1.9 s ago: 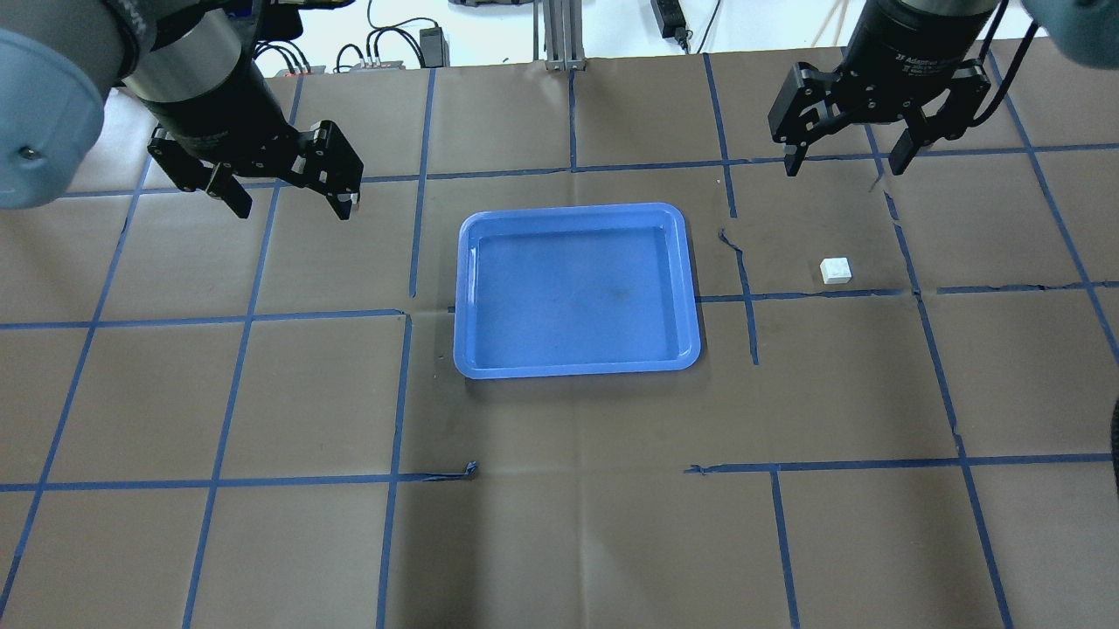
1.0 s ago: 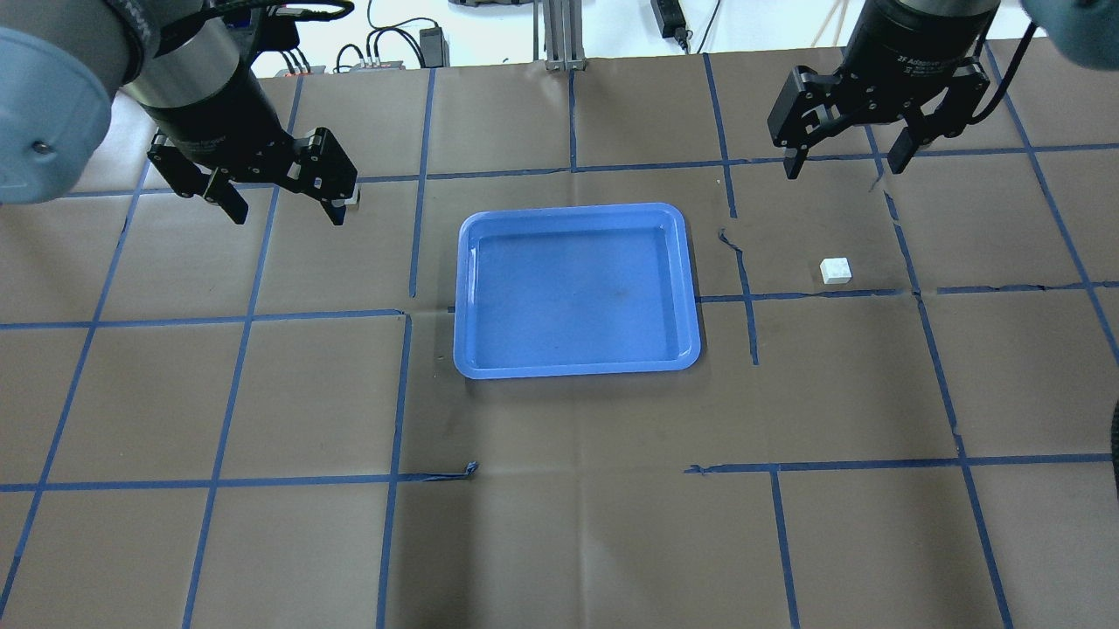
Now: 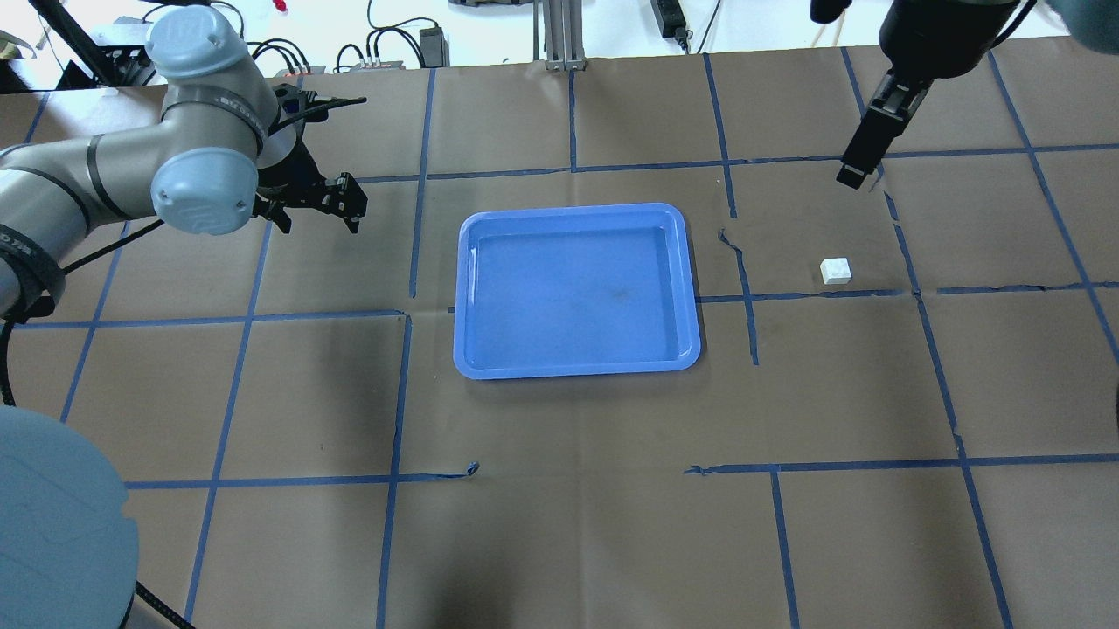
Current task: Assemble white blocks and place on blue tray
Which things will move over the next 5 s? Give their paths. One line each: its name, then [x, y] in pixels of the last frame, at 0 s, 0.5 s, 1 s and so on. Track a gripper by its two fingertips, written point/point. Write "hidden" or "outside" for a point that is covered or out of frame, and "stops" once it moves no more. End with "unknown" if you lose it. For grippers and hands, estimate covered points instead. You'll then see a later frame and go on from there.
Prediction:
white block: [344, 194] [344, 194] [344, 194] [344, 194] [344, 190] [344, 187] hidden hidden hidden hidden [559, 304]
white block: [836, 271] [836, 271] [836, 271] [836, 271] [836, 271] [836, 271] [836, 271] [836, 271] [836, 268] [840, 259] [848, 239]
robot's left gripper: [291, 228]/[353, 227] [291, 234]/[347, 232] [303, 205]/[355, 204] [327, 191]/[372, 193] [342, 193]/[361, 195] [339, 184]/[358, 188] [398, 190]/[414, 201] [497, 218]/[506, 236] [550, 255]/[555, 275] [559, 281]/[561, 301] [558, 291]/[560, 312]
robot's right gripper: [851, 182]/[887, 126] [947, 168]/[932, 104] [920, 172]/[902, 112] [899, 211]/[883, 155] [863, 261]/[848, 207] [848, 288]/[833, 235] [846, 296]/[832, 244] [849, 300]/[835, 250] [842, 285]/[835, 258] [847, 271]/[842, 250] [858, 247]/[854, 225]

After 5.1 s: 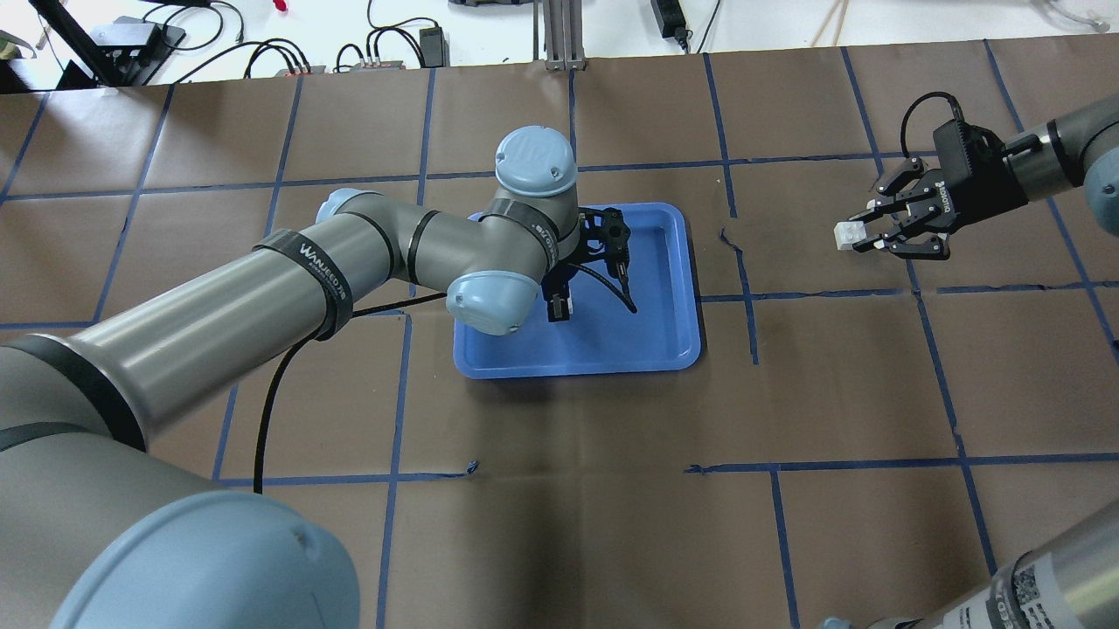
white block: [850, 234] [802, 248] [769, 246] [719, 253] [643, 268] [605, 283] [597, 289] [591, 296] [585, 303] stops
robot's left gripper: [557, 293]/[560, 313] [556, 287]/[559, 323] [545, 250]/[550, 306] [486, 197]/[494, 260] [433, 193]/[446, 264] [348, 183]/[401, 233] [281, 203]/[369, 211] [267, 220]/[361, 210] [270, 219]/[364, 210] [268, 231]/[362, 222] [264, 243]/[358, 234]
robot's right gripper: [855, 248]/[851, 226] [809, 262]/[805, 238] [772, 262]/[769, 238] [724, 265]/[722, 242] [645, 279]/[646, 256] [605, 296]/[608, 275] [600, 300]/[603, 279] [592, 311]/[594, 290] [589, 314]/[591, 293] stops

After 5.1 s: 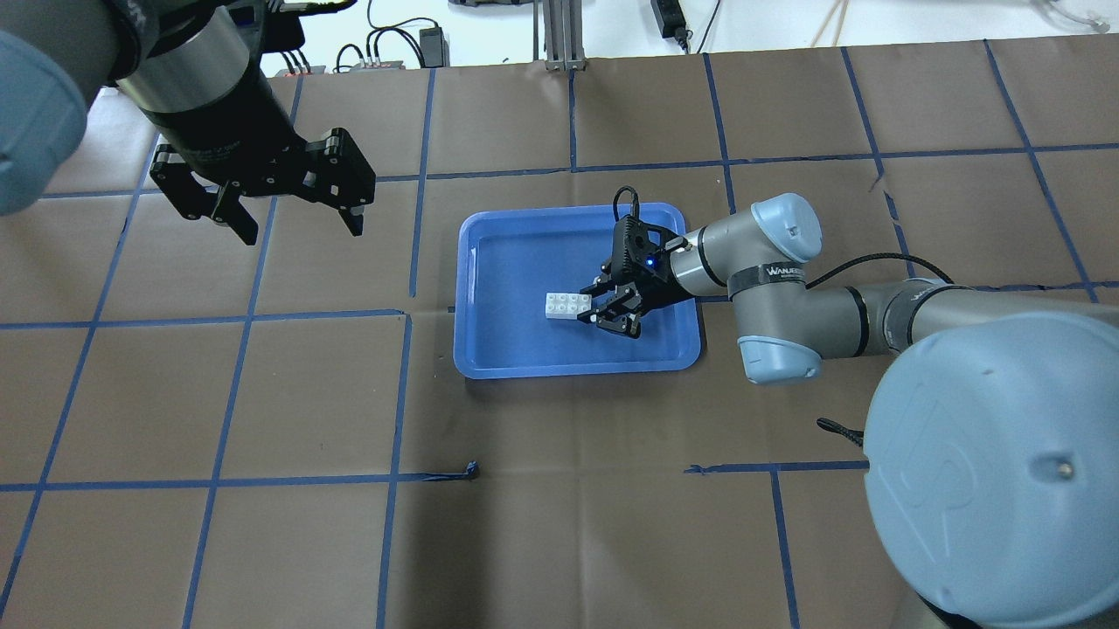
robot's left gripper: [262, 237]/[356, 228] [242, 201]/[342, 190] [248, 183]/[345, 172] [250, 185]/[345, 177] stops
robot's right gripper: [583, 318]/[586, 297] [583, 318]/[585, 297] [583, 315]/[585, 294] [583, 316]/[586, 294] [584, 319]/[586, 291] [588, 304]/[600, 257] [616, 269]/[642, 227] [661, 248]/[708, 220] [718, 222]/[789, 208] [774, 188]/[865, 183] [799, 189]/[898, 188]

